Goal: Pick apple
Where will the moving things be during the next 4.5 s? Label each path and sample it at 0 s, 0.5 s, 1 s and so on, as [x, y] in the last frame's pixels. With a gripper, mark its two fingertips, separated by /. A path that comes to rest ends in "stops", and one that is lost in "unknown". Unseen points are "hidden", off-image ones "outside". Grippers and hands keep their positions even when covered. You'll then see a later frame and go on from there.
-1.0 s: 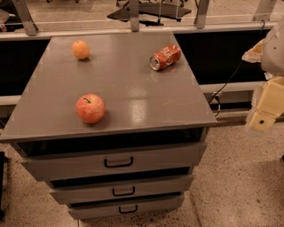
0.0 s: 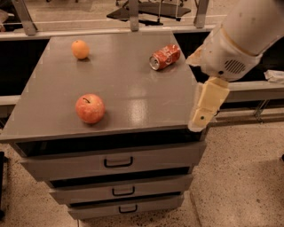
red apple: [91, 109] [91, 109] [91, 109] [91, 109] [91, 109] [91, 109] [91, 109] [91, 108] [95, 98] [105, 70]
robot gripper: [195, 129]/[186, 61] [160, 125]/[153, 60] [160, 124]/[154, 59] [127, 119]/[126, 61] [106, 119]/[108, 65] [93, 121]/[96, 74] [83, 124]/[85, 90] [81, 120]/[83, 95] [83, 108]/[86, 86] [93, 78]/[96, 55]

